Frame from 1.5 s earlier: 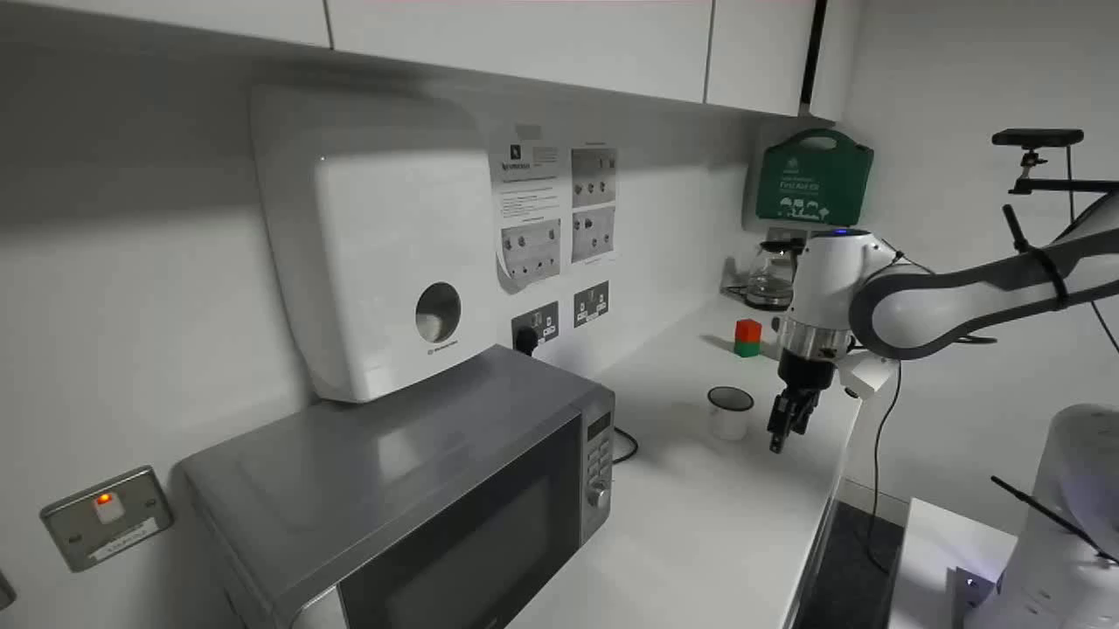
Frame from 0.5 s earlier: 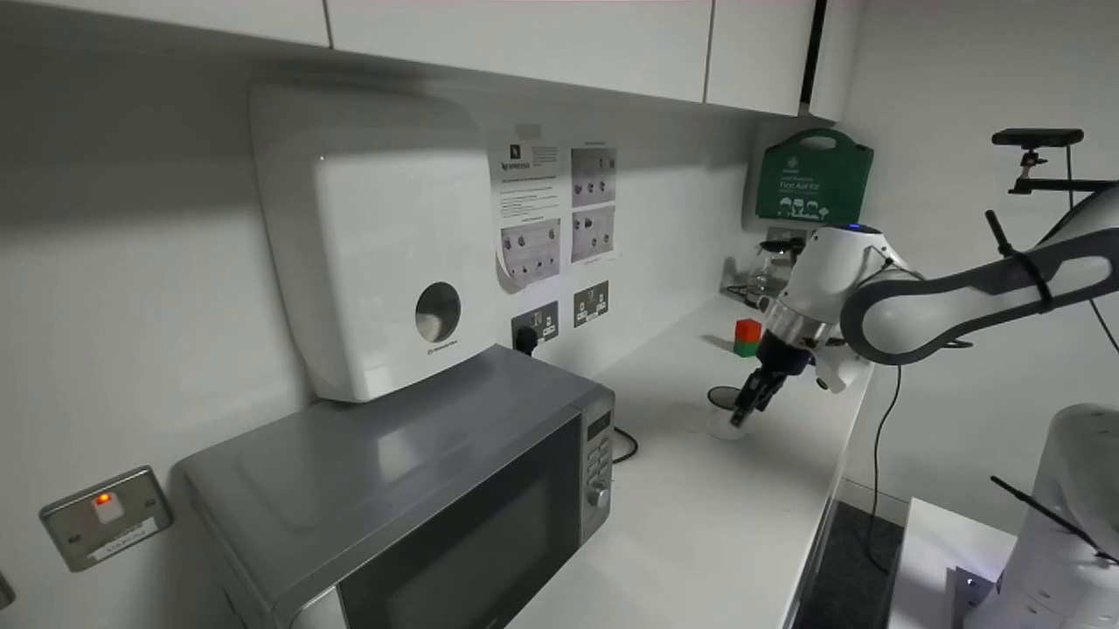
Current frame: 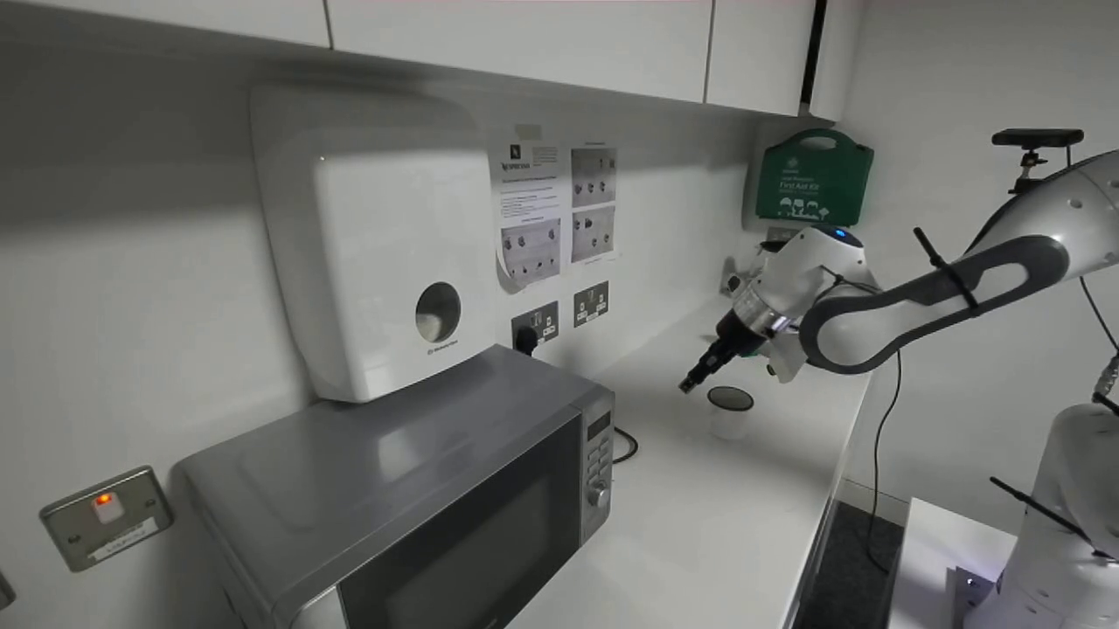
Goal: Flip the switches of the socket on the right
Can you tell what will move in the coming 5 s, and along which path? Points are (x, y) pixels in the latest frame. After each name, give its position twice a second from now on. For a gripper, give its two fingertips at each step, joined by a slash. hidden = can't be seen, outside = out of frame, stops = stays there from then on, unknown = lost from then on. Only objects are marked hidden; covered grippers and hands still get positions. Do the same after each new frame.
gripper: (701, 372)/(682, 389) (668, 330)/(649, 345) (651, 317)/(636, 328) (645, 323)/(635, 331) (645, 323)/(635, 331) (645, 323)/(635, 331) (645, 323)/(635, 331) (639, 326)/(634, 330) (617, 321)/(617, 321) (603, 323)/(603, 323) (607, 314)/(607, 314)

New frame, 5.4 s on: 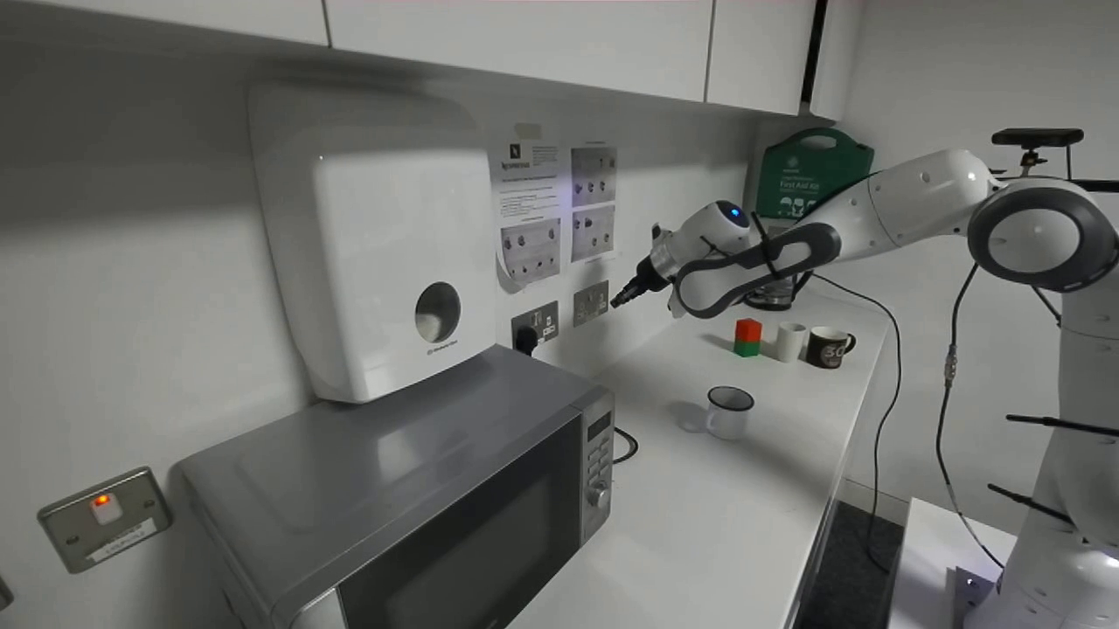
gripper: (613, 304)/(612, 304) (603, 297)/(603, 297) (598, 297)/(598, 297) (598, 295)/(597, 295) (592, 295)/(592, 296) (591, 297)/(591, 297) (591, 297)/(591, 297) (591, 299)/(591, 299) (591, 306)/(591, 307) (591, 309)/(591, 309) (600, 305)/(600, 306)

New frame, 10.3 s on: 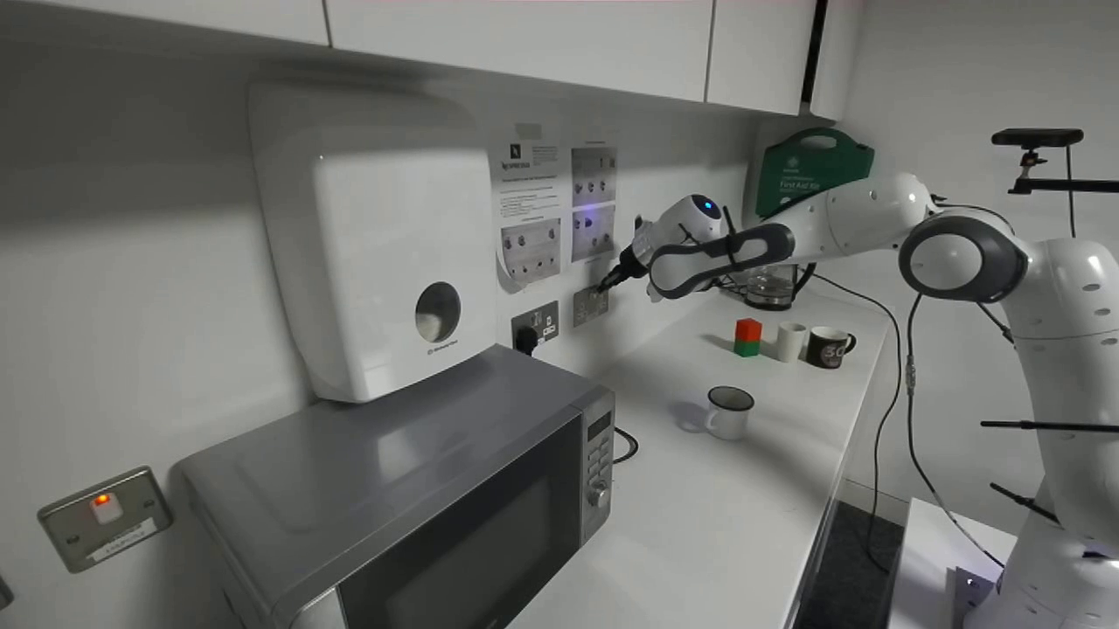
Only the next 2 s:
gripper: (598, 290)/(598, 290) (606, 297)/(606, 297) (638, 296)/(637, 296) (672, 308)/(672, 308) (697, 306)/(693, 310)

